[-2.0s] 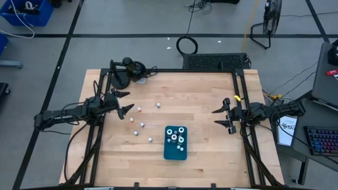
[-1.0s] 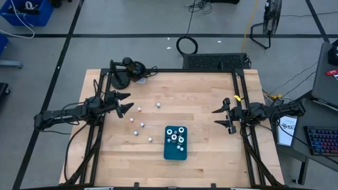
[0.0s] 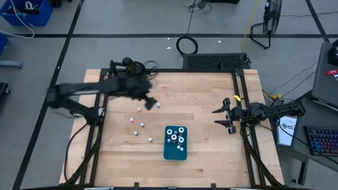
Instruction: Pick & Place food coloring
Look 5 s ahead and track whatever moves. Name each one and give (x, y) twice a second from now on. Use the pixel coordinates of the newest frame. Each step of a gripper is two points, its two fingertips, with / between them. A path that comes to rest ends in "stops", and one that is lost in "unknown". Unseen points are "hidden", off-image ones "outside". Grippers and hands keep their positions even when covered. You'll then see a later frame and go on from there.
robot's left gripper: (151, 91)/(159, 100) (157, 96)/(164, 106) (156, 99)/(163, 108) (155, 103)/(162, 111) (155, 104)/(162, 113) (155, 100)/(162, 109) (156, 100)/(162, 109) (157, 103)/(160, 107) (158, 106)/(159, 107) (157, 112)/(158, 114) (163, 138)/(164, 141)

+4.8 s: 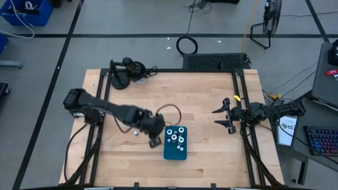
robot's left gripper: (160, 131)/(161, 134) (171, 147)/(171, 150) (174, 148)/(173, 150) (172, 148)/(172, 151) (173, 147)/(173, 152) (172, 146)/(172, 151) (156, 138)/(157, 143) (147, 131)/(150, 139) (150, 133)/(152, 141) (149, 128)/(151, 134) (152, 136)/(153, 142)

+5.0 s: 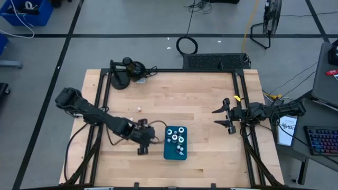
robot's left gripper: (152, 136)/(153, 142) (151, 135)/(151, 142) (151, 135)/(151, 142) (151, 137)/(151, 140) (160, 139)/(160, 142) (169, 145)/(168, 148) (169, 149)/(169, 151) (170, 149)/(170, 152) (171, 149)/(170, 154) (172, 144)/(171, 150) (149, 135)/(150, 139)

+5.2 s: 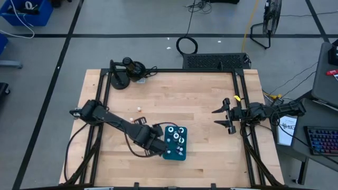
robot's left gripper: (145, 132)/(147, 137) (137, 129)/(141, 133) (134, 129)/(140, 134) (138, 131)/(143, 136) (135, 132)/(139, 136) (135, 132)/(138, 136) (135, 134)/(137, 136) (138, 135)/(139, 137) (165, 139)/(166, 141) (177, 144)/(177, 147) (175, 152)/(175, 155)

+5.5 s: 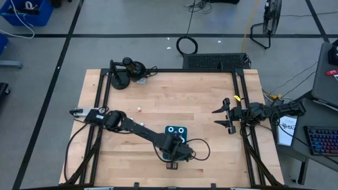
robot's left gripper: (175, 153)/(175, 156) (174, 153)/(174, 156) (174, 152)/(174, 156) (176, 152)/(176, 158) (175, 150)/(175, 158) (156, 125)/(159, 133) (146, 116)/(150, 123) (142, 122)/(146, 128) stops

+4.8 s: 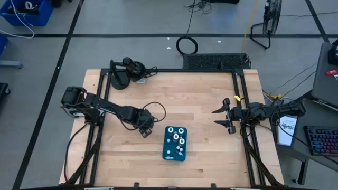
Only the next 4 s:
robot's left gripper: (141, 122)/(145, 128) (141, 122)/(145, 128) (142, 123)/(144, 127) (150, 127)/(151, 129) (170, 140)/(171, 142) (171, 143)/(171, 145) (171, 145)/(172, 147) (172, 144)/(173, 148) (172, 142)/(173, 150)

